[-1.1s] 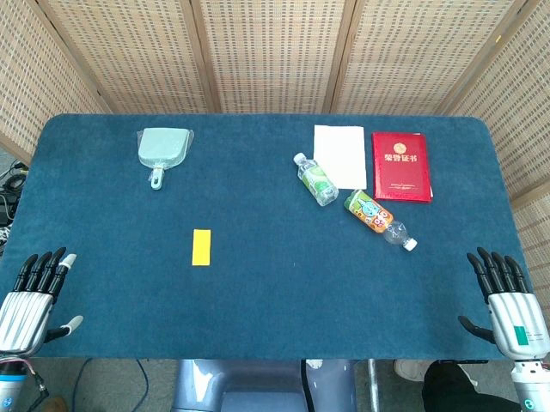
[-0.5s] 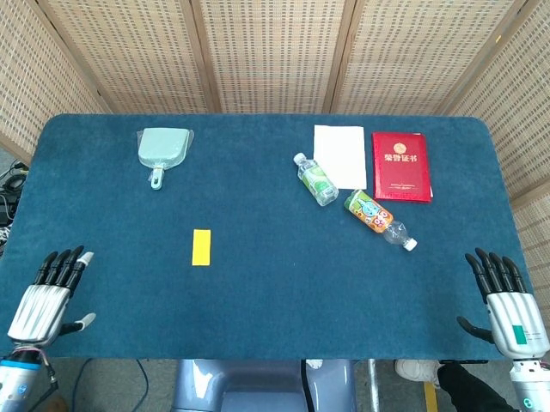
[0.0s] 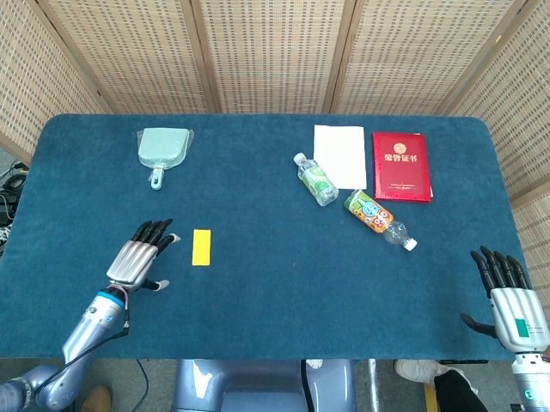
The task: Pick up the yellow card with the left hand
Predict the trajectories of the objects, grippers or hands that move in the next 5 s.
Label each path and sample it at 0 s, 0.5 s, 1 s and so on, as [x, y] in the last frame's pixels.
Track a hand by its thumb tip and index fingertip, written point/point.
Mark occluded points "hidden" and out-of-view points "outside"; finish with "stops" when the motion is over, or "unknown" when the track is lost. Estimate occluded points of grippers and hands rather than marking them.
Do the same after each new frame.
left robot hand: [168, 282]/[179, 239] [191, 273]/[200, 237] [198, 269]/[206, 236] [201, 268]/[209, 235] [204, 265]/[211, 233] [202, 258]/[209, 225] [198, 255]/[205, 223] [198, 269]/[203, 247] [202, 264]/[206, 247] [204, 263]/[207, 249] [205, 265]/[208, 251]

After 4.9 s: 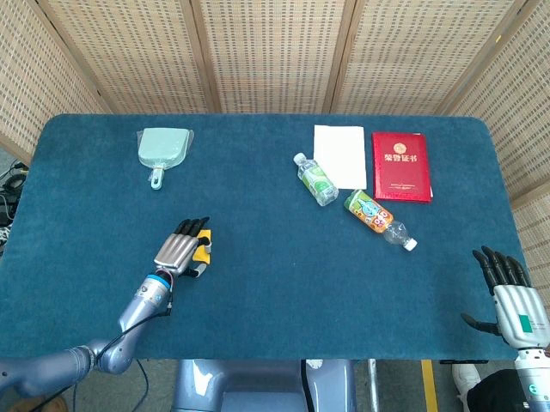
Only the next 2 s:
yellow card: [201, 245] [201, 245] [202, 243] [204, 215] [205, 177]
left robot hand: [205, 265]/[209, 251] [203, 264]/[205, 251] [201, 256]/[202, 250] [203, 222]/[204, 217] [203, 179]/[204, 173]

